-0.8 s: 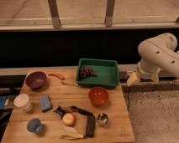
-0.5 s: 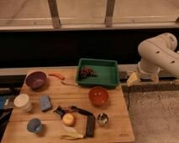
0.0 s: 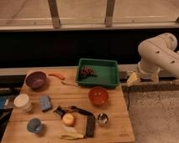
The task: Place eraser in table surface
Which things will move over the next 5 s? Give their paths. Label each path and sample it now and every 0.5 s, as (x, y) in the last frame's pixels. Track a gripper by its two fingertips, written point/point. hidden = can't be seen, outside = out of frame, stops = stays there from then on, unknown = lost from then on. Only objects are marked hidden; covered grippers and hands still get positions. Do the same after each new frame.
robot's right gripper: (129, 85)/(151, 81) (129, 85)/(151, 81) (129, 85)/(151, 81) (122, 89)/(144, 84) (105, 97)/(125, 89) (92, 106)/(110, 94) (92, 107)/(109, 95) (80, 119)/(95, 104) (78, 124)/(93, 108) (82, 124)/(97, 110) (85, 125)/(100, 113)

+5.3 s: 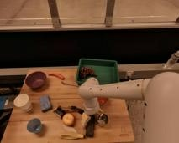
black eraser: (90, 126) (94, 126) (95, 125) (96, 123) (91, 114) (84, 99) (81, 93) (79, 92) (74, 88) (75, 89) (77, 91)
small metal cup: (103, 120) (103, 121) (105, 121) (106, 121) stops
robot's right gripper: (84, 126)/(99, 115) (87, 126)/(95, 120) (89, 124)/(93, 122) (90, 122)/(93, 119) (92, 109)/(95, 106) (82, 92)/(86, 89) (76, 88)/(80, 85) (76, 87)/(79, 84) (67, 83)/(71, 80) (68, 89)/(77, 82) (67, 91)/(80, 83)

